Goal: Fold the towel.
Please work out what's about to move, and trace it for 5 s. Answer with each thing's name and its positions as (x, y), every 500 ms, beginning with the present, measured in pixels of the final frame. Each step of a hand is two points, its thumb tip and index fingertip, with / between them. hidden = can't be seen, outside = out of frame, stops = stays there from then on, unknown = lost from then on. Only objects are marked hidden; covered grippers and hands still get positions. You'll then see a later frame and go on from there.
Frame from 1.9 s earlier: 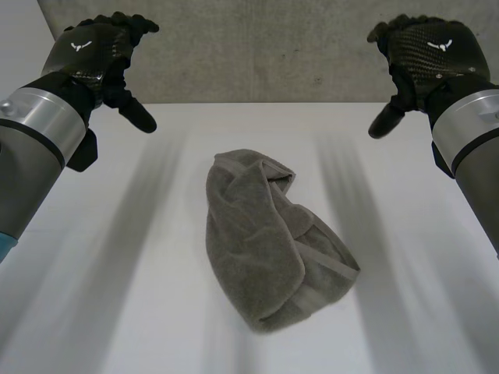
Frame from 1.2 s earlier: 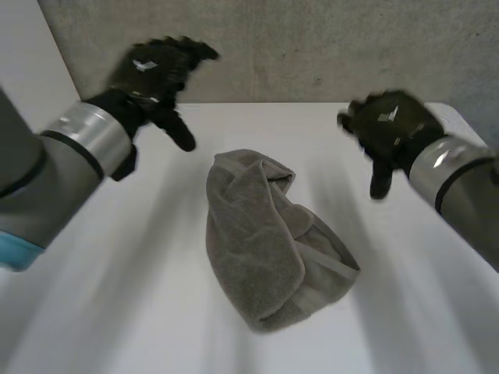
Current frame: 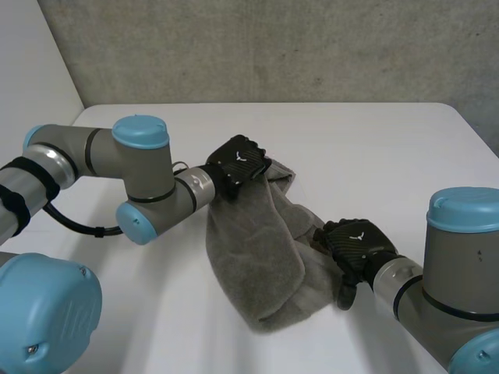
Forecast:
gray towel: (271, 244) (271, 244) (271, 244) (271, 244) (267, 237) (310, 264) (310, 264) (308, 262) (290, 255) (278, 229) (267, 198)
left robot hand: (232, 200)/(270, 162) (234, 202)/(272, 168) (238, 198)/(280, 166) (244, 177)/(264, 157) (214, 178)/(249, 135) (258, 206)/(302, 160) (257, 208)/(291, 174) (254, 173)/(272, 152) (190, 187)/(207, 162) (168, 201)/(182, 173) (159, 210)/(169, 181)
right robot hand: (343, 307)/(316, 237) (343, 308)/(315, 238) (343, 307)/(315, 238) (342, 299)/(318, 243) (338, 254)/(317, 221) (427, 352)/(353, 280) (409, 331)/(349, 262) (374, 294)/(335, 222) (297, 297)/(283, 236) (300, 271)/(287, 228) (326, 234)/(307, 211)

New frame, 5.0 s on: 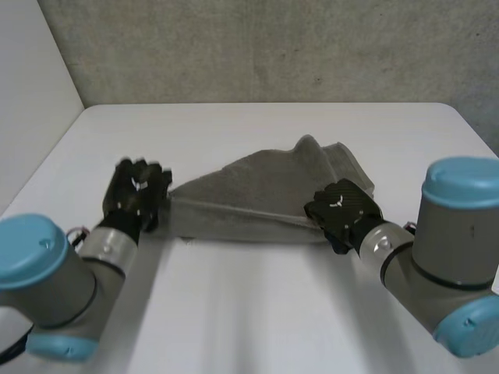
gray towel: (267, 198) (266, 200) (264, 203) (264, 203) (265, 203) (260, 189) (276, 180) (276, 102) (260, 91) (263, 181) (261, 184)
left robot hand: (159, 210)/(169, 181) (154, 211)/(163, 182) (148, 212)/(157, 183) (147, 212)/(156, 184) (147, 213)/(156, 185) (135, 207)/(146, 176) (103, 154)/(115, 119) outside (110, 95)/(117, 70) (129, 208)/(138, 178) (121, 226)/(136, 178)
right robot hand: (326, 234)/(307, 211) (337, 232)/(301, 199) (349, 231)/(294, 186) (339, 231)/(298, 203) (332, 226)/(306, 210) (363, 171)/(345, 151) (440, 136)/(422, 109) outside (400, 120)/(386, 91) (383, 217)/(367, 194) (400, 214)/(385, 190)

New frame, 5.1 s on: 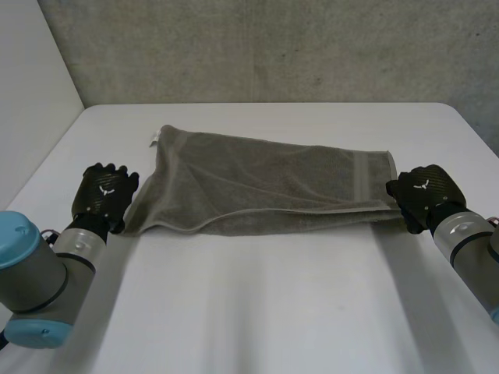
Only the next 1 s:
left robot hand: (119, 230)/(136, 178) (142, 244)/(164, 181) (154, 236)/(169, 182)

